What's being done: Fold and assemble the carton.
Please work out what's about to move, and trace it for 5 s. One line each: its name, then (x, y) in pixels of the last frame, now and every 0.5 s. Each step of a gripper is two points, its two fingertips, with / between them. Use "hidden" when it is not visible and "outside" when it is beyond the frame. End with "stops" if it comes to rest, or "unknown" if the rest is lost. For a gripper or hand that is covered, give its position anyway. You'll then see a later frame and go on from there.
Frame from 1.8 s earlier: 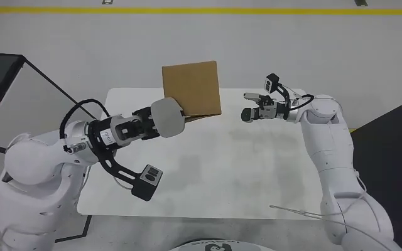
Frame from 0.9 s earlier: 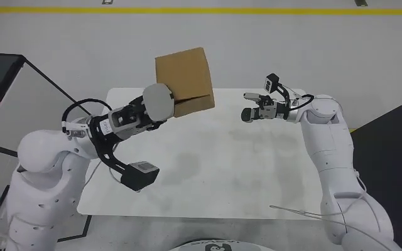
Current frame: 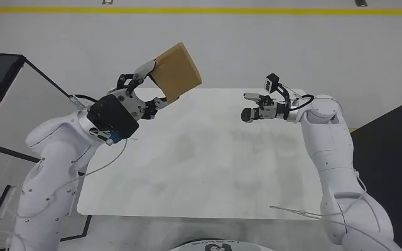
brown cardboard carton: (175, 72) (162, 73) (162, 82) (161, 86) (155, 81) (151, 88) (158, 102) (163, 104) (160, 99) (155, 106) (155, 109)
robot's left gripper: (157, 62)/(177, 94) (143, 65)/(163, 94) (142, 67)/(159, 94) (144, 75)/(151, 99) (136, 71)/(131, 83) (144, 83)/(128, 89) (151, 93)/(132, 96) (160, 105)/(139, 99) (162, 107)/(132, 90) (163, 118)/(133, 94) (163, 123)/(136, 97)

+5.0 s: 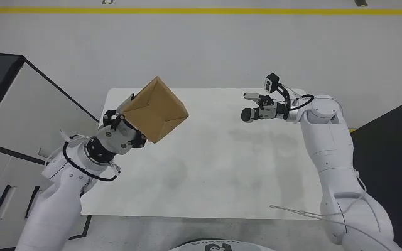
brown cardboard carton: (155, 109) (150, 98) (143, 88) (136, 79) (147, 99) (148, 113) (152, 123) (165, 117) (161, 101) (161, 94) (165, 95)
robot's left gripper: (163, 123)/(136, 97) (163, 120)/(138, 92) (160, 112)/(138, 87) (151, 108)/(132, 86) (159, 117)/(132, 89) (166, 126)/(139, 98) (167, 146)/(143, 112) (173, 133)/(151, 103) (165, 121)/(142, 94) (160, 113)/(133, 86) (164, 112)/(140, 85)

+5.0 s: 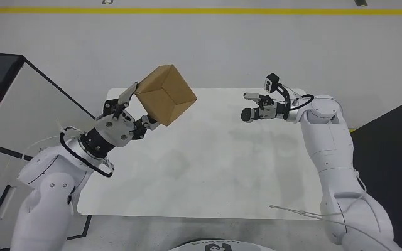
brown cardboard carton: (165, 95) (168, 104) (170, 103) (173, 101) (174, 105) (174, 102) (169, 91) (173, 85) (178, 82) (178, 79) (182, 83)
robot's left gripper: (164, 112)/(140, 85) (162, 115)/(143, 92) (160, 108)/(143, 91) (160, 104)/(155, 94) (155, 99)/(166, 107) (156, 93)/(169, 108) (150, 77)/(170, 107) (150, 69)/(170, 106) (164, 73)/(177, 105) (173, 80)/(178, 103) (173, 87)/(179, 104)

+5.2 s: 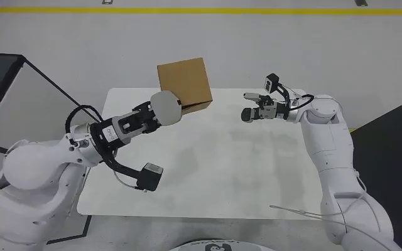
brown cardboard carton: (185, 87) (180, 97) (182, 108) (181, 115) (177, 117) (165, 112) (153, 110) (163, 107) (169, 105) (176, 111) (182, 118)
robot's left gripper: (180, 103)/(179, 108) (172, 108)/(179, 119) (170, 111)/(180, 127) (157, 117)/(180, 141) (150, 116)/(177, 143) (142, 110)/(172, 139) (119, 106)/(153, 139) (137, 107)/(167, 135) (147, 100)/(172, 127) (166, 92)/(182, 119) (171, 91)/(184, 117)

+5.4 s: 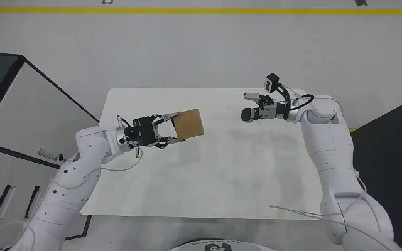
brown cardboard carton: (188, 124) (191, 127) (200, 135) (204, 142) (205, 141) (204, 143) (203, 144) (202, 144) stops
robot's left gripper: (180, 113)/(185, 138) (183, 115)/(188, 139) (196, 124)/(195, 147) (199, 130)/(198, 152) (200, 129)/(200, 149) (199, 132)/(200, 151) (199, 133)/(200, 152) (195, 130)/(196, 156) (187, 125)/(190, 158) (172, 119)/(177, 154) (151, 122)/(158, 161)

